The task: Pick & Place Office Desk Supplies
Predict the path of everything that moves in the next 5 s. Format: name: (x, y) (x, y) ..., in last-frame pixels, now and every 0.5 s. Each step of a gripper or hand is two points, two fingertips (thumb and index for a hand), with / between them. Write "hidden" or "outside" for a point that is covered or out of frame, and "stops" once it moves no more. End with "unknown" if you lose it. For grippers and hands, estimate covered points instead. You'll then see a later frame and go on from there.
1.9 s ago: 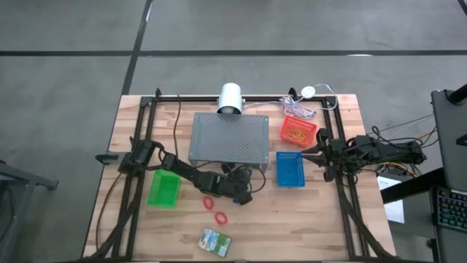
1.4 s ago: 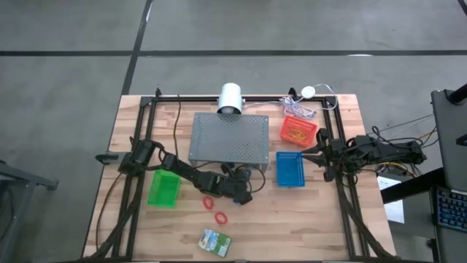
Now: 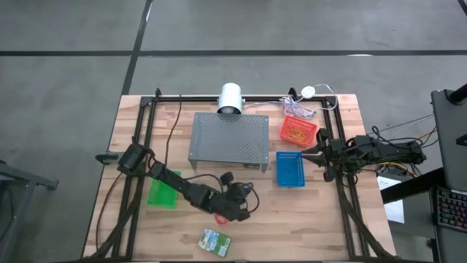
blue ring: (247, 186) (248, 194) (241, 198) (230, 191) (209, 186) (195, 183) hidden hidden hidden hidden hidden
robot's left gripper: (250, 190)/(251, 191) (251, 197)/(251, 199) (246, 203)/(247, 205) (234, 194)/(235, 196) (209, 183)/(210, 185) (188, 187)/(189, 188) (172, 190)/(173, 190) (164, 185)/(166, 185) (166, 187)/(167, 187) (167, 190)/(168, 190) (165, 190)/(171, 190)

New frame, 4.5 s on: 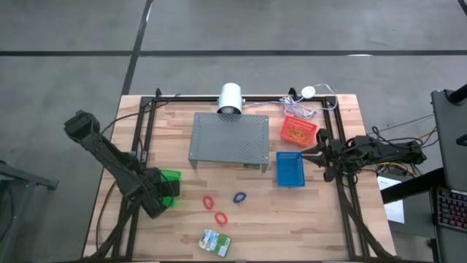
robot's left gripper: (167, 190)/(168, 190) (165, 190)/(171, 190) (164, 187)/(171, 187) (173, 180)/(180, 181) (195, 173)/(201, 178) (206, 169)/(210, 176) (209, 172)/(213, 178) (203, 189)/(208, 194) (201, 197)/(208, 200) stops

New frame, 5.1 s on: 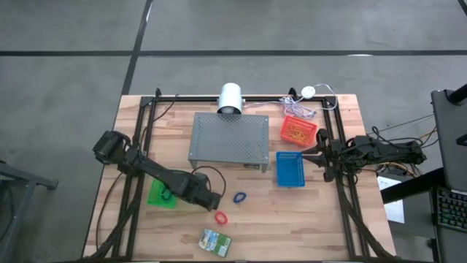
robot's left gripper: (201, 198)/(206, 199) (201, 198)/(206, 200) (201, 198)/(203, 199) (201, 198)/(202, 199) (197, 186)/(198, 187) (177, 172)/(178, 172) (161, 182)/(162, 182) (165, 190)/(166, 191) (164, 191)/(167, 191) (164, 191)/(168, 192) (169, 178)/(173, 179)

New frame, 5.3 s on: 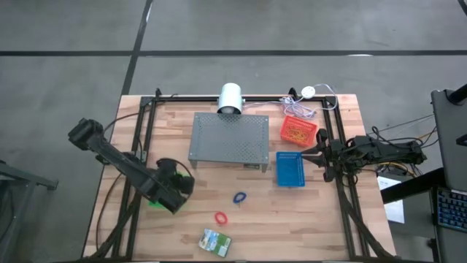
hand: outside outside outside outside (273, 12)/(276, 17) (162, 18)/(165, 22) (131, 20)/(136, 24) outside outside outside outside
robot's left gripper: (177, 176)/(181, 178) (198, 186)/(202, 189) (213, 199)/(216, 203) (213, 202)/(218, 207) (217, 206)/(222, 211) (215, 211)/(220, 216) (216, 212)/(220, 217) (216, 211)/(220, 216) (216, 210)/(220, 214) (217, 211)/(218, 212) (215, 207)/(216, 208)

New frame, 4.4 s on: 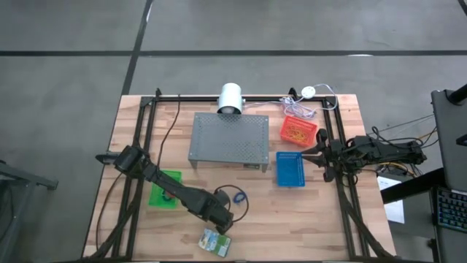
robot's left gripper: (216, 210)/(218, 213) (215, 208)/(216, 210) (208, 197)/(209, 198) (181, 181)/(183, 182) (162, 184)/(164, 184) (163, 188)/(165, 188) (164, 192)/(166, 192) (163, 192)/(168, 192) (161, 190)/(166, 190) (176, 181)/(180, 182) (203, 189)/(207, 192)

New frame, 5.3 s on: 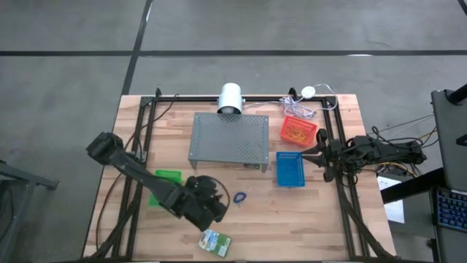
hand: outside outside outside outside (34, 26)/(31, 32) (83, 23)/(80, 32) (162, 29)/(157, 37) (247, 29)/(242, 34) (327, 21)/(323, 25) (402, 11)/(399, 15) outside
robot's left gripper: (218, 191)/(222, 196) (237, 197)/(240, 204) (239, 199)/(242, 206) (241, 198)/(244, 204) (239, 197)/(242, 203) (239, 197)/(242, 202) (239, 197)/(242, 202) (240, 196)/(242, 201) (239, 195)/(242, 200) (237, 197)/(239, 202) (236, 198)/(239, 203)

